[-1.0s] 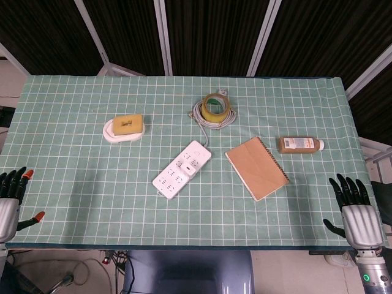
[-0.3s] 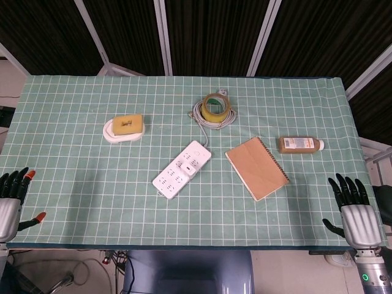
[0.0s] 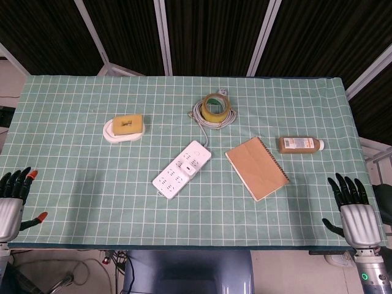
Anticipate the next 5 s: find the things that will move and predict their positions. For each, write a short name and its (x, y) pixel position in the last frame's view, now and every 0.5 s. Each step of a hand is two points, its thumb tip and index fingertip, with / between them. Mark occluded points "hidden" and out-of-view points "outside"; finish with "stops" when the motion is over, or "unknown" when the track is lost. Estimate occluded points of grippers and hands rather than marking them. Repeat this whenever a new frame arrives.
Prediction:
left robot hand: (47, 213)/(37, 171) (63, 195)/(64, 163) (118, 191)/(132, 169) (145, 194)/(159, 179) (157, 199)/(170, 186) (162, 200)/(173, 188) (164, 200)/(175, 189) (165, 199)/(176, 189) stops
right robot hand: (323, 219)/(328, 178) (322, 210)/(328, 169) (310, 198)/(314, 156) (297, 191)/(295, 148) (282, 188)/(276, 146) (259, 184)/(245, 144) (239, 184)/(220, 147) (225, 185)/(203, 152) (209, 180)/(189, 157) (198, 174)/(183, 160) (196, 172)/(183, 161)

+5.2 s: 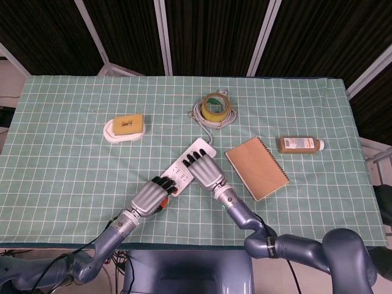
left robot hand: (168, 198)/(177, 190) (168, 198)/(177, 190) (168, 198)/(178, 190) (168, 198)/(178, 190) (169, 198)/(178, 191) (169, 199)/(178, 191) (169, 200)/(179, 193) (168, 200)/(178, 193) (159, 179)/(166, 162) (121, 177)/(123, 152) (81, 187)/(75, 155)
right robot hand: (195, 171)/(183, 161) (194, 171)/(182, 160) (193, 170)/(182, 161) (193, 170)/(182, 161) (193, 170)/(182, 161) (194, 169)/(183, 159) (194, 166)/(184, 157) (194, 160)/(183, 149) (208, 152)/(197, 140) (235, 156)/(227, 143) (257, 169)/(248, 140)

